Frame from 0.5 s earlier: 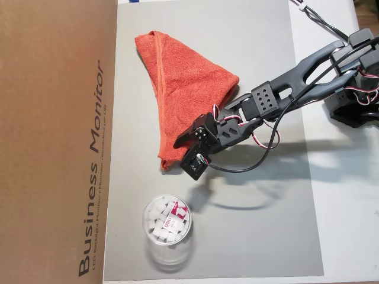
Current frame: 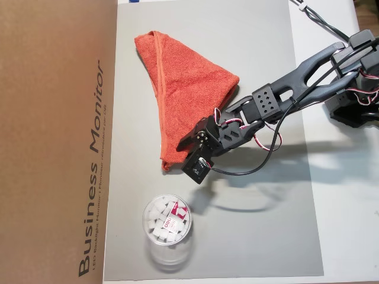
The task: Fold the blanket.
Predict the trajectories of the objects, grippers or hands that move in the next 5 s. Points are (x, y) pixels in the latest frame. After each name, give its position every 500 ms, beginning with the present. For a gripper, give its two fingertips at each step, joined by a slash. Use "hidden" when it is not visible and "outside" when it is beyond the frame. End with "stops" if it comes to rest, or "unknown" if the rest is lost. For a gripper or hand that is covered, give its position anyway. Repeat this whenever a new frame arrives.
gripper: (182, 157)/(177, 153) (187, 175)/(182, 170) (188, 180)/(184, 177) (177, 163)/(177, 163) (183, 121)/(183, 121) (186, 78)/(186, 78) (203, 67)/(203, 67) (234, 75)/(234, 75) (257, 84)/(257, 84) (273, 89)/(273, 89) (277, 89)/(277, 89)

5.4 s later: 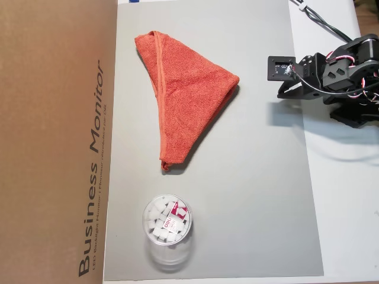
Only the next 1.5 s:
gripper: (278, 95)/(278, 95) (280, 100)/(280, 100) (280, 105)/(280, 105) (280, 105)/(280, 105)

